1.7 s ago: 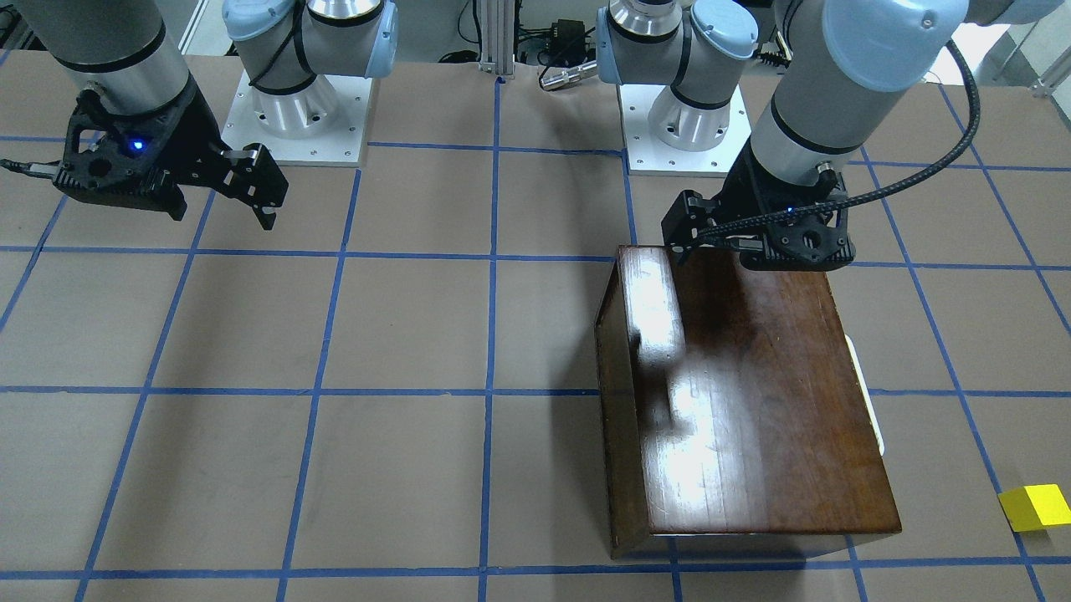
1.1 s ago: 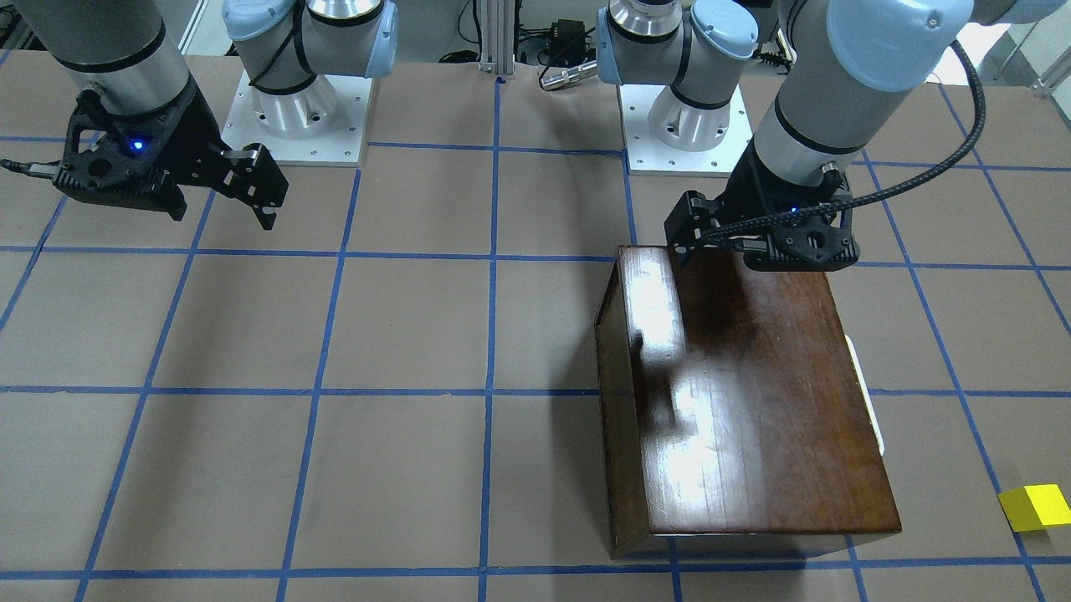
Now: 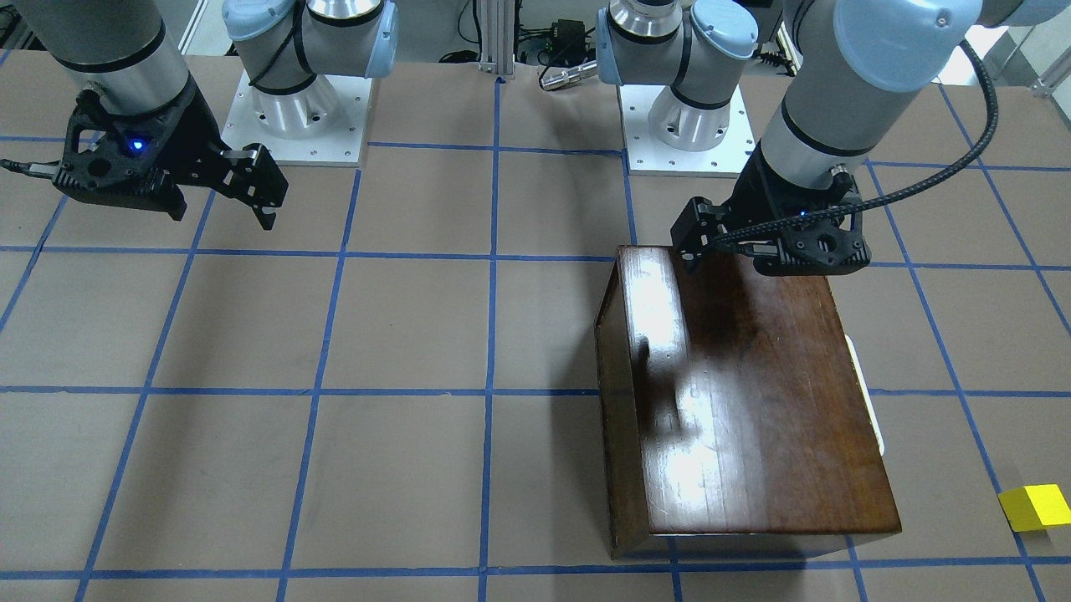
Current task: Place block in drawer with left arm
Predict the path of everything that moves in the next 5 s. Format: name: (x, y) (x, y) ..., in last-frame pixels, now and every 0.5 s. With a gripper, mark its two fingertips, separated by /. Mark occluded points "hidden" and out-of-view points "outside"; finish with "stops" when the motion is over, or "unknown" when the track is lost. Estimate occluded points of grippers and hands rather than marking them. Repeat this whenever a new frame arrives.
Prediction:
robot's left gripper: (765, 266)/(688, 268) (791, 278)/(716, 282) (873, 293)/(802, 300) (967, 317)/(898, 318) (1000, 347)/(938, 342) (975, 379)/(919, 370) (947, 392)/(895, 380) (923, 403)/(873, 388) (910, 406)/(861, 388) (904, 409)/(856, 392) (900, 413)/(853, 395)

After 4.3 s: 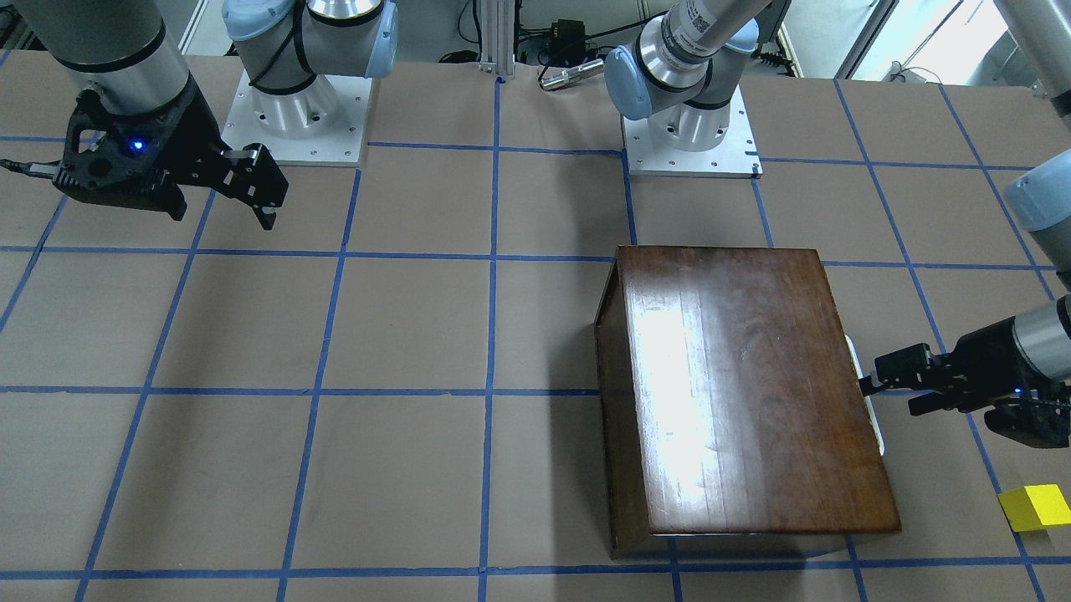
wooden drawer with white handle: (756, 401) (756, 401) (757, 401) (759, 401) (762, 401) (766, 401) (771, 401) (776, 401) (780, 401) (786, 401) (791, 401)
robot's left gripper: (906, 408)/(858, 390) (901, 412)/(854, 394) (897, 414)/(851, 396) (897, 416)/(851, 399) (903, 421)/(856, 403) (909, 421)/(860, 403) (915, 422)/(865, 404) (923, 423)/(871, 405) (930, 427)/(877, 408) (937, 426)/(882, 407) (945, 427)/(889, 407)

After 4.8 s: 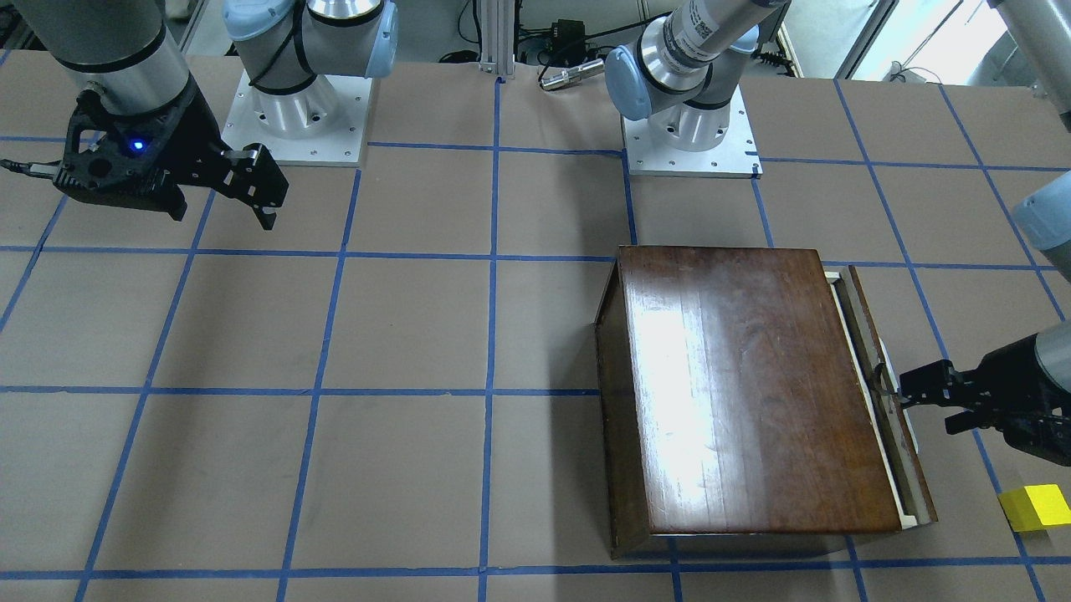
wooden drawer with white handle: (790, 401) (795, 401) (800, 401) (806, 401) (812, 401) (820, 401) (828, 401) (835, 401) (843, 401) stops
robot's left gripper: (943, 427)/(888, 407) (948, 429)/(891, 408) (957, 431)/(899, 409) (966, 435)/(907, 411) (974, 435)/(914, 411) (983, 438)/(923, 412) (991, 439)/(929, 412) (1003, 444)/(940, 415) (1011, 445)/(949, 415) (1020, 442)/(956, 412) (1046, 432)/(979, 404)

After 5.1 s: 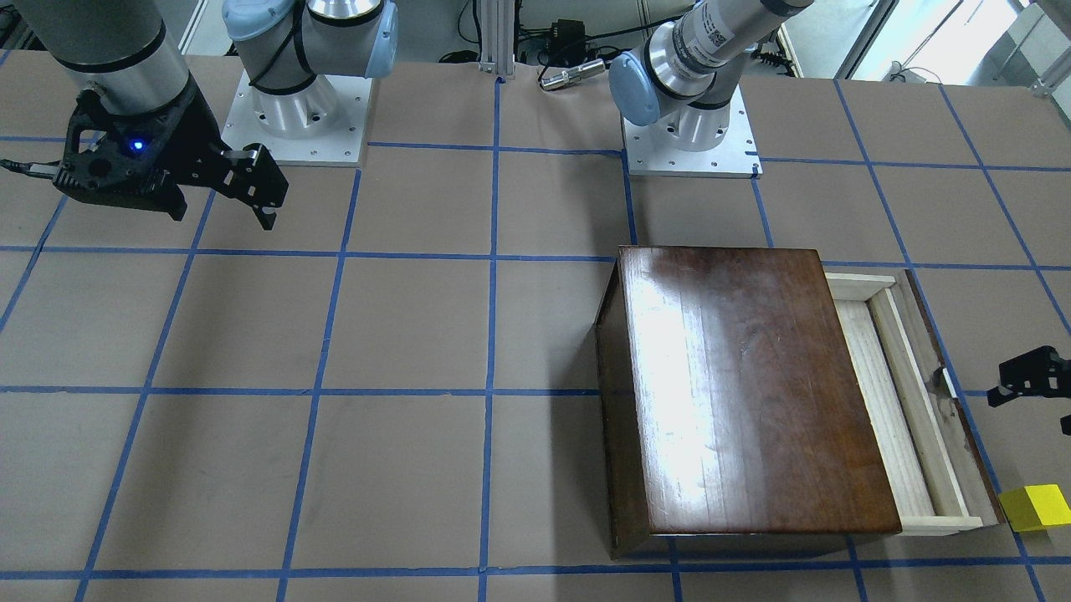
yellow block: (1034, 507) (1034, 507) (1034, 507) (1034, 507) (1034, 507) (1034, 507) (1034, 507) (1043, 481) (1052, 452) (1061, 424) (1011, 415)
robot's left gripper: (1058, 428)/(991, 403) outside/(1044, 423) outside/(1062, 457) outside/(1065, 488) outside/(1049, 503) outside/(1033, 508) outside/(1020, 511) (1062, 516)/(1030, 516) outside/(1054, 497) outside/(1053, 437) (1019, 402)/(981, 400)

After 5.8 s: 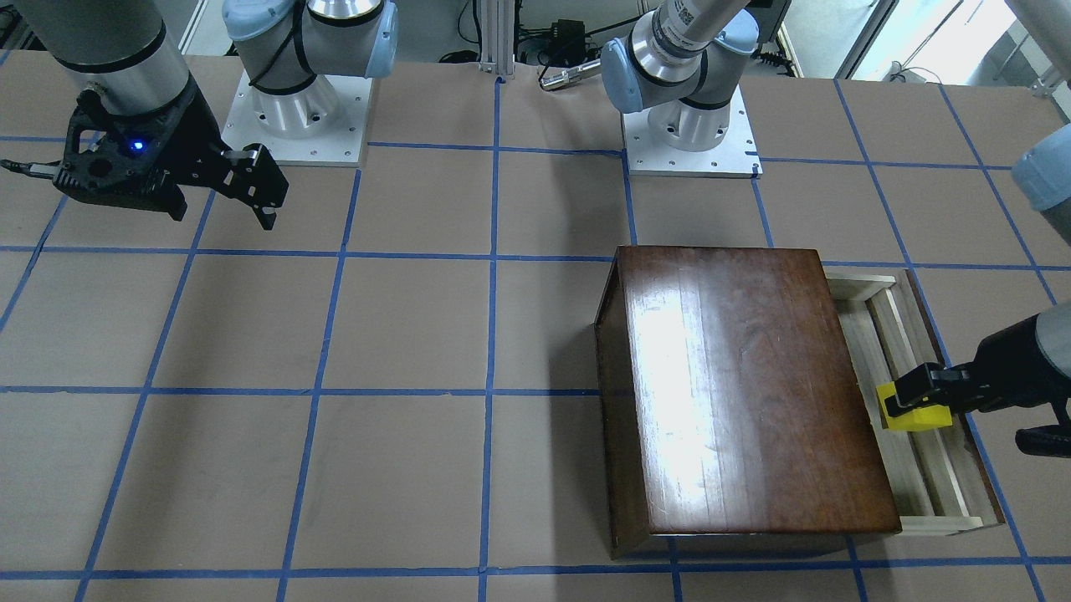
yellow block: (914, 406) (897, 403) (885, 401) stops
robot's left gripper: (924, 412)/(889, 409) (904, 410)/(871, 407) (903, 406)/(866, 403) (930, 401)/(870, 396) (956, 374)/(889, 371) (913, 347)/(837, 339) (838, 318)/(758, 309) (776, 291)/(698, 279) (752, 265)/(676, 252) (749, 256)/(674, 244) (748, 253)/(675, 246)

